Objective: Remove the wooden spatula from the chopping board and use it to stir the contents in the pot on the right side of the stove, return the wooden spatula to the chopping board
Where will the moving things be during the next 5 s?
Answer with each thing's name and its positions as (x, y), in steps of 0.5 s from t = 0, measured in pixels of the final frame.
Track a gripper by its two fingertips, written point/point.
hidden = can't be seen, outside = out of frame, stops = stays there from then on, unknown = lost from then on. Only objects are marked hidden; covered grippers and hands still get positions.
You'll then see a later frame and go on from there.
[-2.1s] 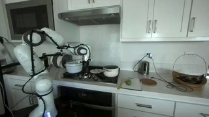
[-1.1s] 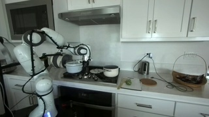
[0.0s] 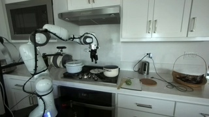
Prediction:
gripper: (96, 64)/(93, 62) (104, 60)/(99, 58) (111, 59)/(106, 57) (116, 61)/(109, 59) (120, 63)/(112, 61) (125, 64)/(116, 63) (128, 67)/(119, 67) (126, 73)/(117, 72) (124, 77)/(116, 76) (122, 81)/(114, 81) (121, 84)/(112, 83)

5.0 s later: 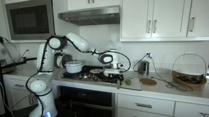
wooden spatula: (122, 83) (122, 83) (122, 83) (122, 83) (122, 83) (122, 83) (122, 83) (123, 83) (123, 81) (125, 76) (126, 71)
gripper: (121, 84)/(112, 83) (120, 86)/(112, 85) (120, 87)/(112, 86) (120, 88)/(112, 86) (123, 87)/(114, 86) (124, 88)/(116, 87) (123, 90)/(118, 89) (122, 90)/(119, 90) (122, 88)/(120, 88) (124, 82)/(122, 82) (126, 77)/(124, 77)

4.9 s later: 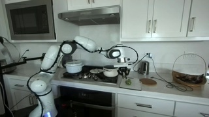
wooden spatula: (126, 72) (126, 66) (125, 60) (122, 59) (120, 58) (118, 57) (114, 57) (111, 57) (109, 59) (108, 61) (107, 63)
gripper: (126, 79)/(124, 79) (126, 72)/(123, 72) (123, 63)/(120, 64) (120, 60)/(117, 61) (118, 57)/(115, 57) (114, 53)/(112, 54) (110, 51)/(108, 52) (108, 51)/(105, 51) (107, 52)/(104, 53) (107, 54)/(104, 55) (106, 57)/(103, 57)

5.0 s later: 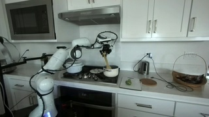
gripper: (106, 57)/(103, 57) (106, 58)/(103, 58) (106, 59)/(104, 60) (106, 60)/(103, 61) (105, 61)/(103, 62) (104, 63)/(102, 63) (104, 63)/(101, 63) stops

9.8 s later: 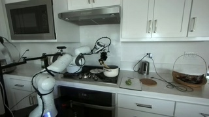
gripper: (103, 64)/(101, 65) (103, 63)/(101, 64) (103, 62)/(102, 63) stops

